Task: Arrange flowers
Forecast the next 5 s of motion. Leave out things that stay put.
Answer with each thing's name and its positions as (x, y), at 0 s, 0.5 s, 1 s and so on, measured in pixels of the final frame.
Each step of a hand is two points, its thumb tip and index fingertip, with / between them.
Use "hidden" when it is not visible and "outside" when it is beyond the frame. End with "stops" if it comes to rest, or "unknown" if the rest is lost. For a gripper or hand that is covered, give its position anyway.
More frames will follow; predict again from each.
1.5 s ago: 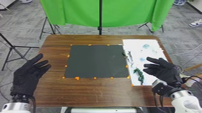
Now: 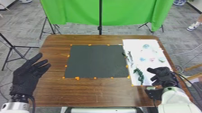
dense green fern sprig: (140, 76) (140, 76) (140, 76) (140, 76) (140, 76) (136, 74) (121, 68) (94, 64) (88, 65) (83, 69) (81, 71)
left hand: (28, 61)/(41, 54) (29, 61)/(42, 54) (30, 61)/(43, 55) (31, 61)/(44, 55) (31, 61)/(44, 55) (31, 59)/(44, 53) (34, 53)/(48, 46) (40, 43)/(56, 35) (51, 34)/(67, 27) (52, 33)/(69, 27) (53, 34)/(70, 28)
right hand: (148, 69)/(151, 79) (143, 74)/(149, 77) (139, 79)/(147, 75) (135, 78)/(142, 72) (137, 77)/(141, 72) (136, 74)/(139, 69) (120, 66)/(123, 62) (93, 61)/(94, 57) (85, 61)/(86, 57) (81, 65)/(83, 61) (80, 68)/(81, 64)

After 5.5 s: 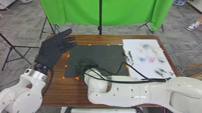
branched sprig with yellow-green buds: (164, 74) (164, 74) (164, 74) hidden hidden (164, 74) (164, 74) (164, 74) (164, 74) (162, 73) (147, 65)
left hand: (55, 35)/(71, 30) (50, 33)/(63, 28) (40, 41)/(56, 35) (36, 45)/(51, 39) (33, 48)/(48, 41) (32, 49)/(48, 43) stops
right hand: (79, 67)/(81, 63) (78, 67)/(82, 62) (84, 66)/(89, 59) (119, 56)/(124, 59) (148, 55)/(155, 62) (163, 64)/(171, 69) (166, 71)/(175, 72) (166, 78)/(176, 76) (164, 79)/(172, 76) (163, 76)/(169, 74) (149, 67)/(154, 64)

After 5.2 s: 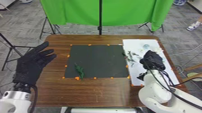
branched sprig with yellow-green buds: (136, 59) (102, 54) (94, 59) (93, 62) (92, 64) (92, 66) (92, 67) stops
left hand: (33, 49)/(48, 43) (36, 44)/(52, 38) (38, 42)/(54, 36) (39, 41)/(55, 35) (41, 41)/(57, 35) (42, 40)/(59, 35) (42, 41)/(59, 36) (42, 41)/(59, 37) (40, 42)/(56, 37) stops
right hand: (140, 62)/(145, 58) (107, 55)/(111, 51) (98, 60)/(102, 56) (96, 63)/(100, 59) (95, 65)/(98, 61) (94, 67)/(97, 62) (92, 67)/(95, 63) (90, 67)/(94, 63) (96, 56)/(103, 53) (111, 55)/(118, 52) (129, 57)/(134, 54)

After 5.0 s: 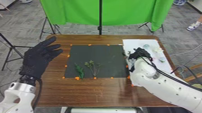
right hand: (129, 57)/(134, 54) (125, 59)/(130, 56) (126, 58)/(129, 56) (127, 58)/(130, 55) (129, 59)/(133, 55) (128, 57)/(133, 54) (126, 55)/(132, 52) (125, 61)/(129, 57) (123, 57)/(127, 55) (124, 57)/(128, 54) (125, 55)/(128, 51)

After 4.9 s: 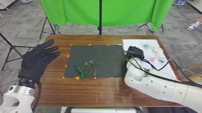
dark forked leafy sprig: (129, 58) (124, 54) (111, 55) (110, 62) (109, 67) (107, 68) (107, 68) (107, 68) (107, 68) (107, 68) (109, 68)
left hand: (38, 45)/(53, 40) (37, 44)/(53, 40) (39, 40)/(55, 36) (39, 41)/(55, 36) (37, 42)/(53, 38) (30, 45)/(46, 40) (28, 50)/(43, 45) (27, 52)/(42, 47) stops
right hand: (125, 56)/(128, 52) (120, 53)/(124, 49) (107, 56)/(110, 51) (106, 62)/(109, 57) (106, 65)/(109, 60) (105, 63)/(109, 58) (102, 60)/(108, 57) (99, 63)/(105, 59) (96, 69)/(101, 64) (98, 71)/(101, 66) (101, 67)/(105, 63)

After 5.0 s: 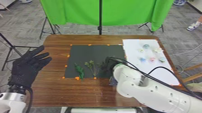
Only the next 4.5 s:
small blue flower head: (143, 60) (143, 60) hidden hidden hidden hidden hidden hidden (77, 66) (74, 68)
left hand: (28, 51)/(44, 47) (28, 51)/(44, 47) (28, 51)/(44, 47) (29, 51)/(45, 47) (30, 50)/(46, 46) (30, 48)/(47, 45) (31, 46)/(47, 43) (30, 42)/(48, 39) (29, 37)/(48, 34) (31, 32)/(50, 28)
right hand: (101, 67)/(105, 63) (100, 61)/(106, 58) (121, 53)/(127, 53) (136, 56)/(142, 55) (139, 61)/(143, 57) (138, 59)/(141, 55) (120, 57)/(123, 54) (93, 58)/(94, 54) (76, 65)/(77, 60) (73, 67)/(74, 62)

